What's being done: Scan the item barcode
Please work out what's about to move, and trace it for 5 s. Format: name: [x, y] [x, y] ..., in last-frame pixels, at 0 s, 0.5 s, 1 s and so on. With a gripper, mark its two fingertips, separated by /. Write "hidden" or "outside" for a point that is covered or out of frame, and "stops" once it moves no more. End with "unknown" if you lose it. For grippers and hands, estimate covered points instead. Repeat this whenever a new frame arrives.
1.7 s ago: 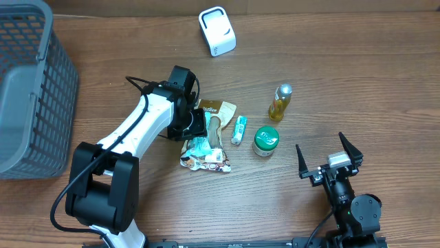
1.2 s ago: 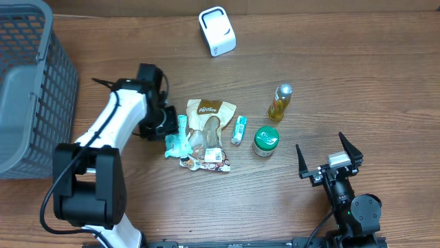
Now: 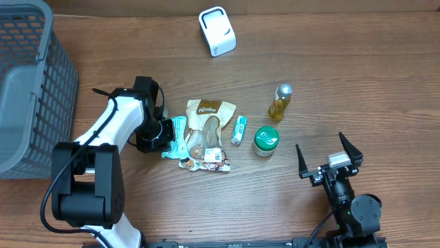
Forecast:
robot's left gripper: [168, 150]/[168, 150] [157, 155]/[157, 155] [170, 137]/[170, 137] [172, 148]/[172, 147] [169, 149]/[170, 148] [157, 143]/[160, 142] [157, 149]/[162, 148] [160, 153]/[166, 152] [161, 155]/[166, 154] [156, 157]/[167, 154] [155, 146]/[171, 142]

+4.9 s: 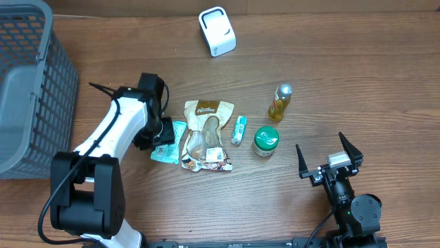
teal wipes packet: [169, 143] [169, 143] [168, 144] [168, 145] [168, 145] [168, 145] [159, 141] [150, 137] stops
robot's left gripper: [155, 147]/[169, 144] [161, 149]/[168, 148] [155, 155]/[167, 152] [152, 155]/[165, 152] [159, 134]/[176, 131] [160, 148]/[175, 146] [150, 146]/[164, 143] [136, 136]/[151, 131] [98, 83]/[120, 75] [58, 97]/[91, 79] [57, 98]/[90, 79]

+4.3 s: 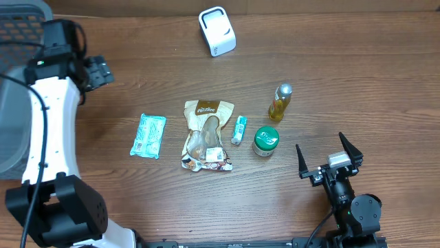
robot's left gripper: [67, 93]/[101, 77] [57, 98]/[90, 80] stops

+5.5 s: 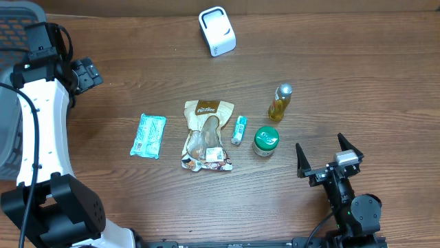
robot's right gripper: [300, 146]/[337, 136] [302, 145]/[339, 137] [341, 130]/[391, 126] [326, 95]/[373, 93] [301, 96]/[341, 92] [296, 94]/[335, 93] [291, 94]/[328, 97] [291, 94]/[326, 97] [288, 94]/[323, 99] stops

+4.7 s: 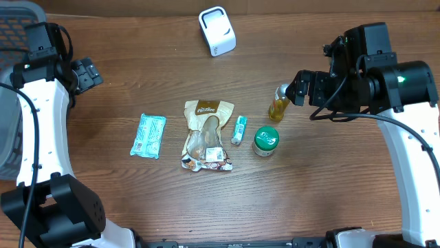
robot's right gripper: [288, 94]/[323, 99] [287, 91]/[323, 97] [287, 91]/[323, 97] [287, 91]/[323, 97] [287, 89]/[322, 98] [270, 103]/[304, 112] [256, 113]/[292, 121] [256, 114]/[292, 122] [254, 131]/[287, 138] [253, 136]/[285, 143] [253, 136]/[284, 143]

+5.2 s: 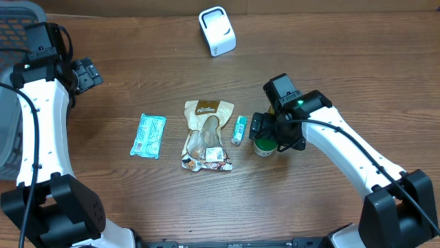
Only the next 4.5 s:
robot's right gripper: [253, 135]/[285, 142] [249, 137]/[281, 140] [253, 135]/[285, 138] [254, 138]/[285, 140] [260, 143]/[283, 145] [264, 146]/[285, 150] [259, 142]/[290, 150] stops

